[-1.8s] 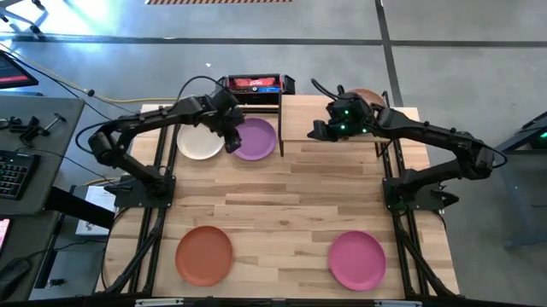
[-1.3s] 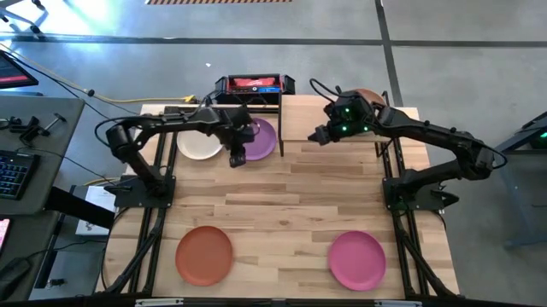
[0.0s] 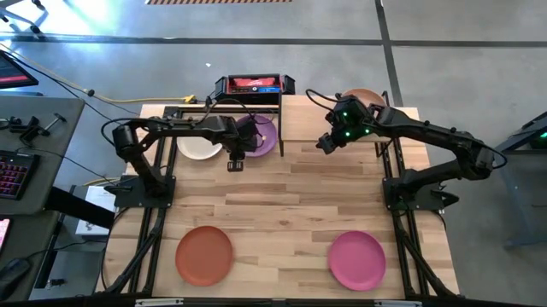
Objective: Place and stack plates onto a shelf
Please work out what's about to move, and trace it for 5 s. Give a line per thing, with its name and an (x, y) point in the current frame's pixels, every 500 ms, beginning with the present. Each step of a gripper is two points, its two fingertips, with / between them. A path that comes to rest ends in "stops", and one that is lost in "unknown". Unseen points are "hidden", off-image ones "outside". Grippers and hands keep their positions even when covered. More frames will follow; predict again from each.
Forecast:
purple plate: (255, 136) (255, 136) (255, 135) (255, 134) (252, 131) (253, 111) (254, 86) (256, 61) (276, 69) (300, 85) (308, 101)
robot's left gripper: (243, 152)/(243, 156) (246, 152)/(246, 156) (247, 153)/(246, 157) (246, 154)/(246, 157) (246, 151)/(246, 152) (245, 135)/(246, 135) (250, 106)/(250, 106) (259, 91)/(259, 91) (275, 86)/(275, 86) (294, 111)/(294, 111) (296, 125)/(296, 125)
robot's right gripper: (316, 146)/(319, 144) (316, 146)/(319, 144) (316, 146)/(319, 144) (316, 146)/(319, 144) (316, 146)/(319, 144) (316, 146)/(319, 144) (305, 133)/(308, 131) (303, 107)/(304, 104) (323, 82)/(324, 78) (323, 86)/(324, 83) (329, 78)/(331, 76)

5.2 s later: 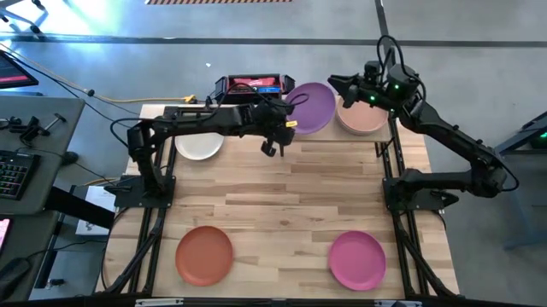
robot's right gripper: (329, 79)/(331, 77) (330, 90)/(333, 89) (329, 90)/(332, 89) (329, 91)/(332, 90) (329, 91)/(332, 91) (336, 95)/(339, 95) (330, 108)/(335, 108) (330, 111)/(334, 110) (329, 113)/(331, 112) stops

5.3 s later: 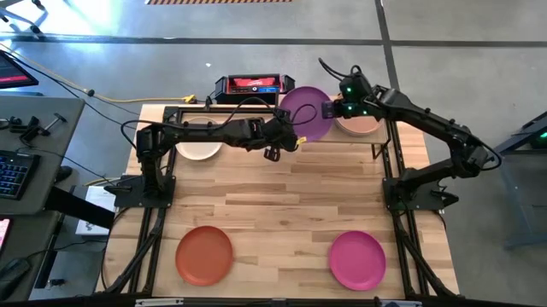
purple plate: (306, 113) (306, 108) (307, 101) (303, 111) (305, 112) (305, 113) (304, 119) (303, 119) (302, 119) (302, 119) (301, 113)
robot's left gripper: (289, 127)/(287, 133) (289, 130)/(288, 137) (278, 107)/(279, 114) (263, 89)/(266, 96) (261, 90)/(264, 97) (261, 90)/(264, 97) (261, 90)/(264, 97) (260, 93)/(263, 100) (245, 109)/(248, 116) (240, 108)/(243, 115) (239, 108)/(242, 114)
robot's right gripper: (330, 109)/(330, 109) (331, 103)/(331, 103) (332, 95)/(332, 95) (327, 102)/(327, 102) (329, 105)/(329, 105) (328, 102)/(328, 102) (326, 102)/(328, 102) (317, 110)/(319, 109) (310, 141)/(312, 140) (303, 149)/(305, 148) (304, 141)/(307, 140)

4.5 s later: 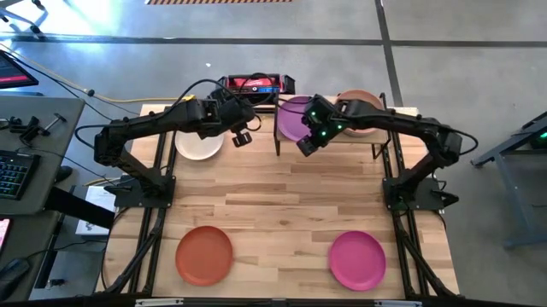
pink plate: (357, 260) (357, 260) (357, 260) (357, 260) (357, 260) (357, 260) (357, 260) (357, 260) (357, 260) (356, 262) (349, 268)
robot's left gripper: (240, 108)/(243, 115) (239, 108)/(242, 114) (233, 115)/(236, 122) (216, 138)/(219, 145) (209, 151)/(211, 158) (211, 159)/(213, 166) stops
robot's right gripper: (303, 149)/(305, 148) (304, 141)/(307, 140) (306, 155)/(308, 154) (328, 187)/(329, 184) (337, 220)/(338, 217) (345, 234)/(345, 230) (347, 232)/(347, 229) (346, 232)/(347, 228) (347, 234)/(347, 230) (347, 235)/(347, 233) (351, 240)/(351, 240)

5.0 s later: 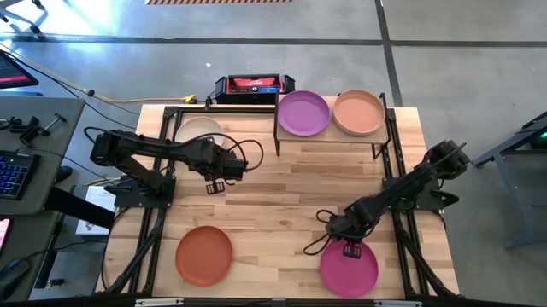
pink plate: (349, 268) (333, 262) (311, 234) (297, 174) (307, 113) (312, 81) (308, 94) (305, 103) (305, 106) (303, 107) (303, 110)
robot's left gripper: (213, 161)/(214, 168) (215, 161)/(216, 168) (217, 160)/(218, 167) (215, 150)/(217, 156) (218, 141)/(221, 147) (219, 136)/(222, 142) (221, 135)/(225, 141) stops
robot's right gripper: (351, 240)/(351, 240) (344, 236)/(344, 236) (327, 211)/(327, 211) (318, 155)/(318, 155) (330, 102)/(330, 102) (333, 80)/(333, 80) (333, 94)/(333, 94) (331, 102)/(331, 102) (330, 104)/(330, 104) (328, 105)/(328, 105) (325, 108)/(325, 108)

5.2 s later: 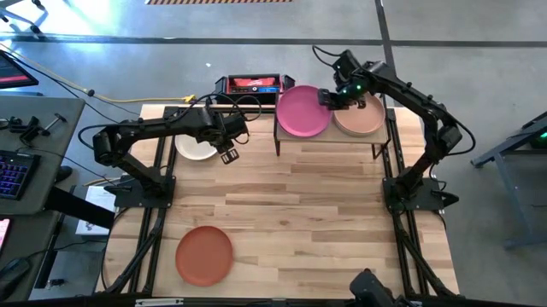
robot's left gripper: (223, 138)/(226, 143) (223, 138)/(226, 143) (223, 138)/(226, 143) (226, 136)/(230, 142) (226, 136)/(229, 142) (227, 136)/(230, 141) (226, 141)/(229, 146) (214, 158)/(216, 164) (210, 185)/(211, 191) (210, 213)/(209, 220) (211, 227)/(209, 234)
robot's right gripper: (328, 110)/(328, 110) (328, 109)/(328, 109) (328, 109)/(328, 109) (327, 109)/(327, 109) (327, 109)/(328, 109) (325, 111)/(329, 111) (324, 111)/(328, 110) (310, 142)/(313, 140) (301, 171)/(304, 169) (304, 204)/(307, 200) (300, 213)/(303, 209)

